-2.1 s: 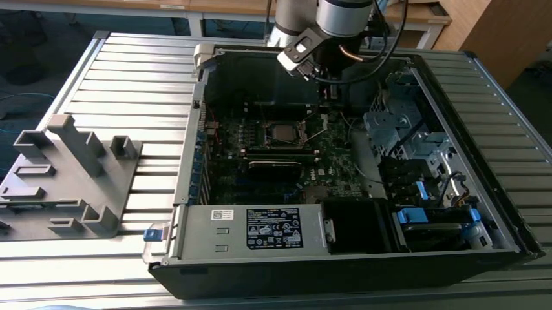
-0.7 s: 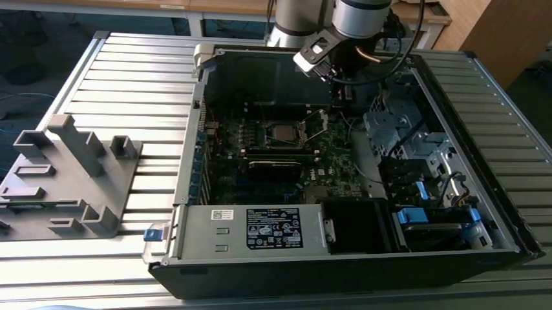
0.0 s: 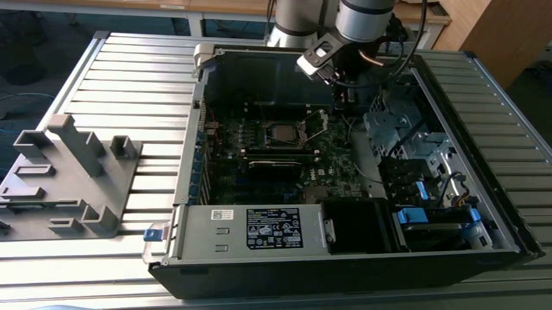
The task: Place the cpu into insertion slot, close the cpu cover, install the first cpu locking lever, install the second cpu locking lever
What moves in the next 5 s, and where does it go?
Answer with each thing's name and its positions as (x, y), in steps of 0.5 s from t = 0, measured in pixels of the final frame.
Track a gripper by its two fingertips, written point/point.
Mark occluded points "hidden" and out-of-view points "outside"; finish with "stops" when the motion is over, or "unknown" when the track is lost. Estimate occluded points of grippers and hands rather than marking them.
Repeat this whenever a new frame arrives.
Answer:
gripper: (336, 112)/(336, 112) (336, 114)/(336, 114) (336, 117)/(336, 117) (336, 117)/(336, 117) (334, 117)/(334, 117) (334, 117)/(334, 117) (334, 119)/(334, 119) (334, 120)/(334, 120) (328, 120)/(328, 120) (320, 120)/(320, 120) (312, 120)/(312, 120)

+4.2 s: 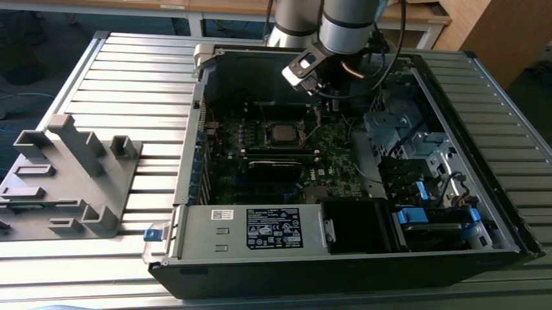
metal CPU socket cover: (310, 123) (308, 123) (306, 122) (304, 122) (302, 121) (301, 121) (300, 121) (298, 121) (293, 122) stops
gripper: (325, 120)/(325, 120) (316, 120)/(316, 120) (311, 120)/(311, 120) (310, 120)/(310, 120) (309, 120)/(309, 120) (304, 121)/(304, 121) (304, 121)/(304, 121) (301, 121)/(301, 121) (295, 122)/(295, 122) (290, 123)/(290, 123) (290, 123)/(290, 123)

